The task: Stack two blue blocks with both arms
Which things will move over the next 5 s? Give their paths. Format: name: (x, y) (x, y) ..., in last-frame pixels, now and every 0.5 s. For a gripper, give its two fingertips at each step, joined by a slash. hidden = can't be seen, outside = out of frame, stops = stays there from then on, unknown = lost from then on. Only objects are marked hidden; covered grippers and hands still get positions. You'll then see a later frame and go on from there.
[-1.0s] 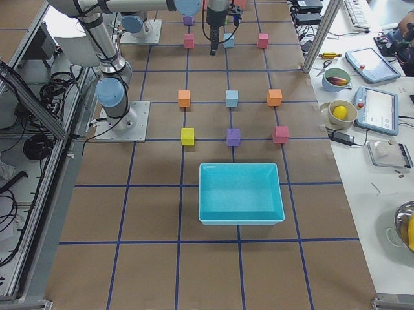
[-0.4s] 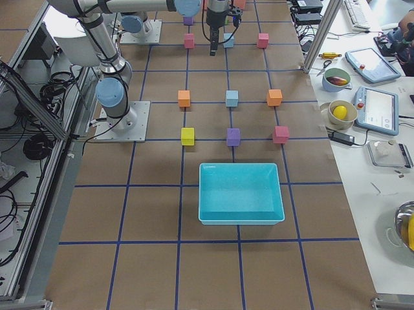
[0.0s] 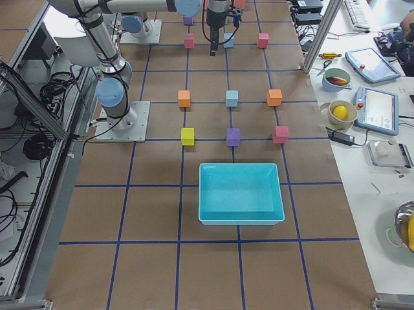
light blue block: (232, 98) (232, 98) (232, 98) (232, 98) (232, 98) (233, 97) (232, 92) (230, 81) (228, 70) (228, 67) (228, 67)
left gripper: (213, 56)/(213, 50) (215, 60)/(215, 54) (221, 74)/(222, 68) (228, 89)/(229, 83) (233, 99)/(233, 92) (234, 100)/(233, 94) (233, 96)/(233, 90) (231, 85)/(231, 79) (228, 74)/(228, 68) (229, 69)/(229, 64) (232, 68)/(232, 62)

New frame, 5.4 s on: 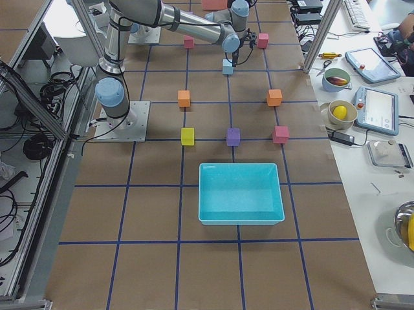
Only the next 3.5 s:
left gripper: (234, 67)/(234, 61) (233, 66)/(233, 60) (230, 65)/(230, 59) (227, 64)/(228, 58) (225, 63)/(226, 58) (224, 63)/(225, 58) (222, 61)/(222, 56) (221, 60)/(221, 55)
right gripper: (229, 40)/(229, 36) (227, 36)/(227, 32) (227, 41)/(227, 37) (229, 52)/(229, 48) (230, 60)/(230, 55) (232, 57)/(232, 52) (237, 44)/(237, 39) (228, 32)/(228, 27)

